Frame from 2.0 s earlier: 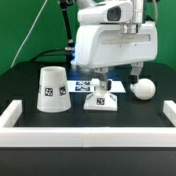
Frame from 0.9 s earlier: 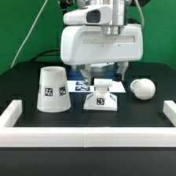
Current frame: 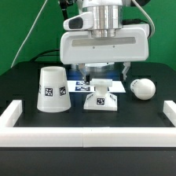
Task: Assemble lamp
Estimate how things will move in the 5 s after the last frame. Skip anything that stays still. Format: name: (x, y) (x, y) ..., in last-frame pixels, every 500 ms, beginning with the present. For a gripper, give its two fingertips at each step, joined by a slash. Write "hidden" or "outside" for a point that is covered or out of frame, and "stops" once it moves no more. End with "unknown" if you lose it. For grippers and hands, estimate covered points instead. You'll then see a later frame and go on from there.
white lamp base: (101, 96) (101, 96) (101, 96) (101, 96) (101, 96) (102, 96) (114, 101) (128, 110) (150, 115) (154, 117) (158, 118)
gripper: (90, 83)/(120, 81) (86, 79)/(114, 77) (87, 80)/(115, 79) (88, 84)/(115, 84) (90, 87)/(114, 86) (92, 87)/(113, 86) (100, 90)/(121, 89) (116, 100)/(140, 98) (139, 106)/(164, 103) (145, 109)/(173, 106) (141, 107)/(174, 103)

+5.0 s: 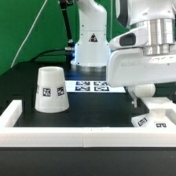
white lamp bulb: (143, 89) (143, 89) (143, 89) (143, 89) (143, 89) (143, 89) (143, 89) (143, 89) (141, 89) (142, 82) (143, 73)
gripper: (141, 107)/(174, 103) (137, 83)/(165, 81) (145, 81)/(171, 79) (138, 85)/(162, 81) (138, 83)/(162, 79) (134, 85)/(157, 81) (132, 88)/(155, 85) (130, 91)/(152, 88) (131, 92)/(150, 89) (130, 90)/(149, 87) (133, 74)/(154, 70)

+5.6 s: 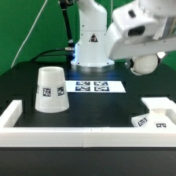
white lamp bulb: (144, 63) (148, 61) (150, 60) (153, 60) (157, 59) (161, 62) (164, 67) (164, 71) (162, 75) (161, 75) (163, 77)
gripper: (132, 68)/(154, 64) (136, 62)/(159, 59) (138, 58)/(162, 56) (141, 57)/(165, 56) (144, 56)/(169, 55) (148, 58)/(173, 57) (149, 64)/(174, 63) (150, 69)/(174, 68) (149, 74)/(173, 73) (148, 72)/(172, 72) (148, 69)/outside

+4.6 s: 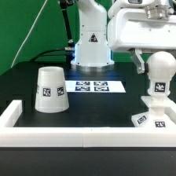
gripper: (147, 72)/(173, 72) (150, 65)/outside (148, 54)/outside (147, 60)/(174, 57) (147, 66)/(174, 61) (149, 69)/outside (151, 72)/outside (154, 72)/outside (151, 70)/outside (147, 68)/outside (146, 67)/(174, 69)

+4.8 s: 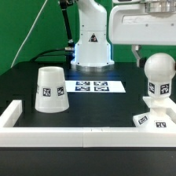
white lamp bulb: (160, 77) (162, 78) (165, 79) stops
gripper: (146, 67)/(174, 69) (150, 67)/(174, 70) (155, 67)/outside (150, 69)/outside (148, 71)/outside (149, 73)/outside (153, 75)/outside (157, 76)/(171, 69) (163, 78)/(171, 71) (162, 78)/(170, 72) (155, 78)/(173, 73)

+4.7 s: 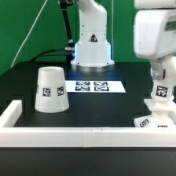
white lamp bulb: (165, 79) (164, 80) (163, 80) (162, 80) (160, 80) (161, 80) (164, 81) stops
gripper: (160, 78)/(171, 72) (152, 78)/(174, 74) (148, 77)/outside (146, 75)/outside (147, 75)/(174, 77) (152, 74)/(172, 78) (160, 73)/(174, 79) (156, 73)/outside (148, 77)/outside (145, 79)/outside (147, 79)/outside

